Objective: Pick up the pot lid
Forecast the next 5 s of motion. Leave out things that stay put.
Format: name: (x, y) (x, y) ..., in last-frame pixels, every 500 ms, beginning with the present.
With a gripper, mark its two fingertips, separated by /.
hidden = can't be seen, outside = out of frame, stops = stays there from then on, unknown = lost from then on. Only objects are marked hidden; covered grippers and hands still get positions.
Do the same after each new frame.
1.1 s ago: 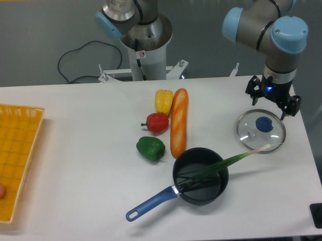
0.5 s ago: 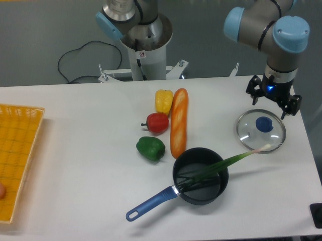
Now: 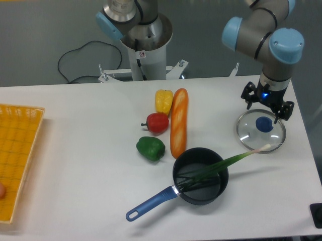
glass pot lid with blue knob: (261, 131) (261, 131) (261, 131) (261, 131) (261, 131) (261, 131) (261, 131) (261, 130) (261, 130) (260, 128) (260, 122)
gripper: (275, 121)/(250, 108) (281, 120)/(256, 108) (284, 124)/(260, 112) (280, 127)/(256, 115) (279, 129)/(255, 117) (277, 131)/(254, 119) (274, 131)/(255, 120) (271, 130)/(257, 122) (269, 129)/(259, 123) (267, 127)/(257, 121) (269, 121)/(258, 116)

